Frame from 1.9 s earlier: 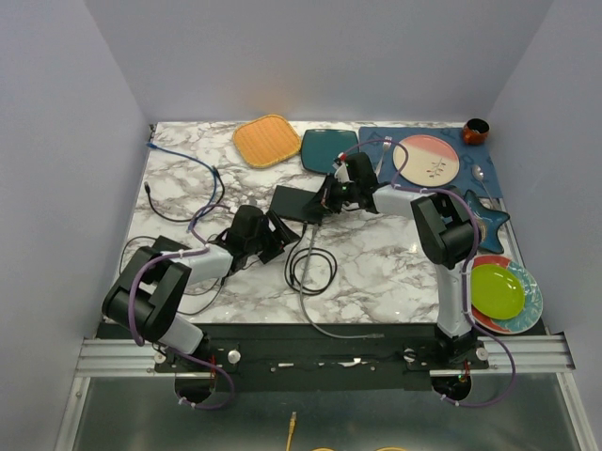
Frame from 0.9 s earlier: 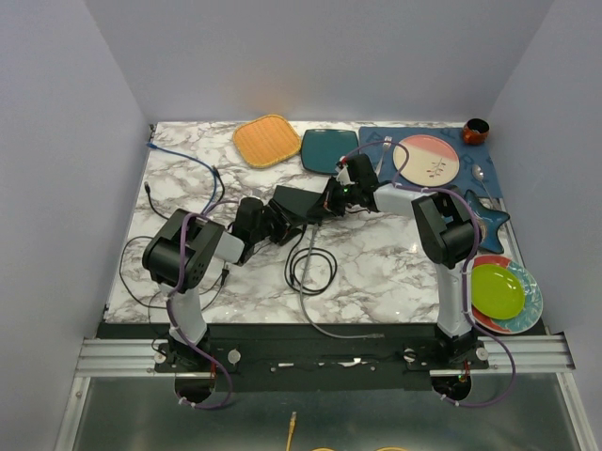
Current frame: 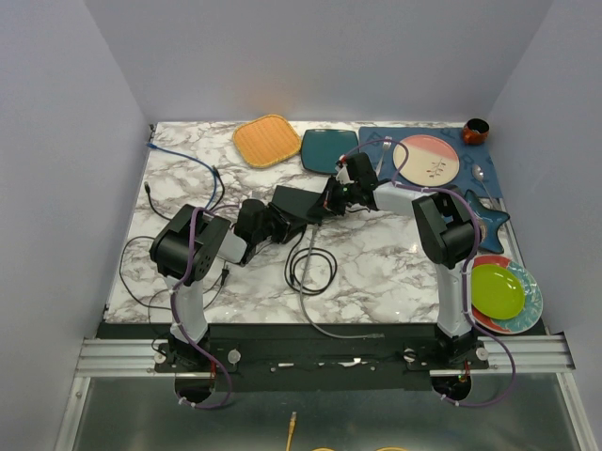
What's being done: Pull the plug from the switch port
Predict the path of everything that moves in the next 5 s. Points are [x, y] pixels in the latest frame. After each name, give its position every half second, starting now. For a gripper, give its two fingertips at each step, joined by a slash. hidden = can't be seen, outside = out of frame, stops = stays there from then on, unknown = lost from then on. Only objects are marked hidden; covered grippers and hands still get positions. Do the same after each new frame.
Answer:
coiled black cable: [309, 267] [309, 267] [309, 267] [309, 267] [309, 267] [309, 267] [309, 267] [305, 276] [251, 234] [190, 204] [186, 201]
robot's left gripper: [302, 227]/[306, 220] [304, 224]/[307, 219] [305, 223]/[307, 219] [305, 223]/[306, 220] [305, 223]/[305, 223] [306, 223]/[306, 223] [305, 224]/[305, 224] [302, 231]/[302, 231] [272, 180]/[272, 180] [175, 142]/[175, 142] [193, 157]/[206, 134]
robot's right gripper: [310, 213]/[310, 213] [310, 213]/[310, 213] [310, 213]/[310, 213] [311, 213]/[311, 213] [311, 213]/[311, 213] [315, 215]/[315, 215] [311, 230]/[311, 230] [314, 222]/[314, 222] [317, 191]/[320, 192] [321, 211]/[324, 211] [321, 207]/[324, 207]

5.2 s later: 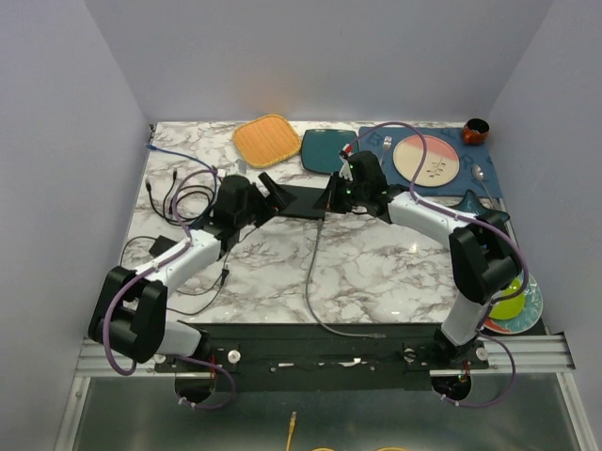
black network switch: [299, 202] [299, 202] [299, 202] [299, 202] [299, 202] [299, 202] [299, 202] [299, 202] [298, 207] [297, 215] [297, 215]
grey ethernet cable: [320, 300] [320, 300] [320, 300] [320, 300] [320, 300] [320, 300] [320, 300] [320, 300] [331, 301] [348, 303] [350, 303]
robot's left gripper: [274, 209]/[292, 195] [295, 230]/[307, 220] [306, 231]/[315, 220] [301, 223]/[310, 212] [295, 182]/[306, 175] [288, 196]/[297, 190] [268, 171]/[278, 163] [286, 180]/[295, 173] [282, 193]/[291, 187] [278, 192]/[290, 183] [300, 215]/[311, 208]
robot's right gripper: [314, 207]/[314, 207] [327, 208]/[327, 208] [328, 207]/[328, 207] [327, 209]/[328, 210] [324, 230]/[331, 236] [320, 225]/[327, 232] [330, 226]/[337, 230] [336, 236]/[343, 240] [337, 239]/[344, 243] [334, 239]/[341, 243] [324, 224]/[330, 229]

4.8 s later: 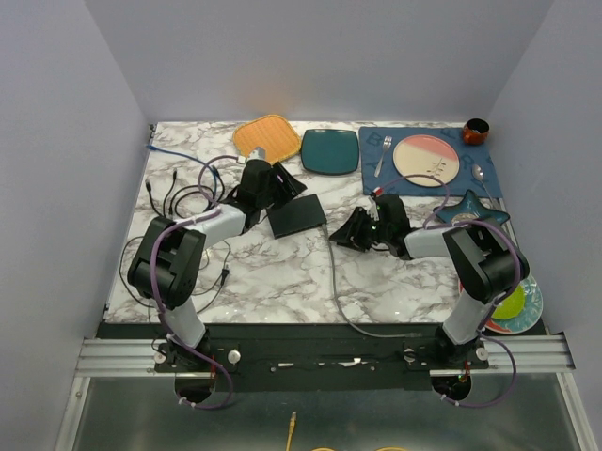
grey ethernet cable: [350, 303] [350, 303] [350, 303] [350, 303] [350, 303] [349, 303] [347, 305] [343, 310] [340, 294] [336, 292] [331, 287]
robot's left gripper: [292, 195]/[304, 187] [300, 215]/[310, 207] [301, 214]/[311, 206] [301, 214]/[311, 206] [300, 217]/[309, 210] [307, 239]/[316, 231] [311, 232]/[319, 223] [312, 230]/[320, 221] [298, 228]/[308, 216] [315, 233]/[330, 228] [335, 235]/[335, 235]
robot's right gripper: [331, 237]/[337, 242] [324, 225]/[330, 230] [322, 224]/[326, 228] [324, 224]/[325, 226] [324, 225]/[325, 226] [324, 226]/[325, 227] [324, 229]/[325, 230] [320, 239]/[321, 240] [321, 231]/[322, 232] [321, 207]/[322, 207] [325, 201]/[330, 203]

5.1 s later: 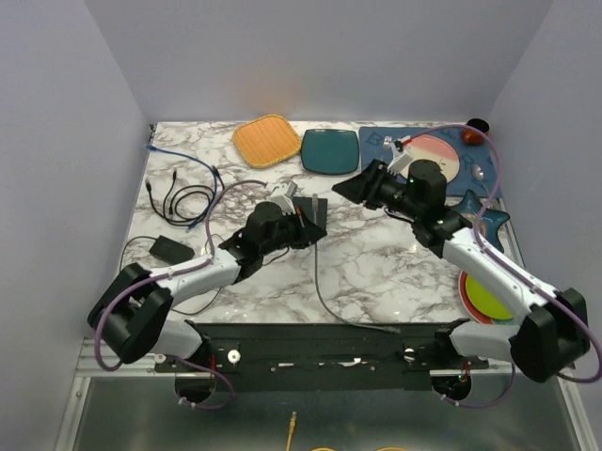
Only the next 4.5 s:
black network switch: [299, 212] [299, 212] [299, 212] [299, 212] [299, 212] [299, 212] [301, 212] [308, 224] [315, 238] [315, 238]
grey ethernet cable: [330, 286] [217, 149] [199, 188] [216, 196] stops
robot's left gripper: [325, 230]/[325, 230] [197, 95]/[197, 95] [149, 161]/[160, 137] [189, 162]/[208, 140] [265, 216]/[293, 210] [248, 208]/[266, 198] [265, 214]/[265, 214] [281, 217]/[282, 216] [277, 240]/[284, 238] [239, 207]/[266, 195]
robot's right gripper: [335, 186]/[343, 189] [360, 195]/[368, 197] [361, 202]/[369, 203] [354, 208]/[363, 209] [353, 227]/[363, 227] [342, 223]/[344, 223] [335, 217]/[335, 217] [339, 220]/[339, 220] [346, 244]/[347, 244] [345, 204]/[371, 203]

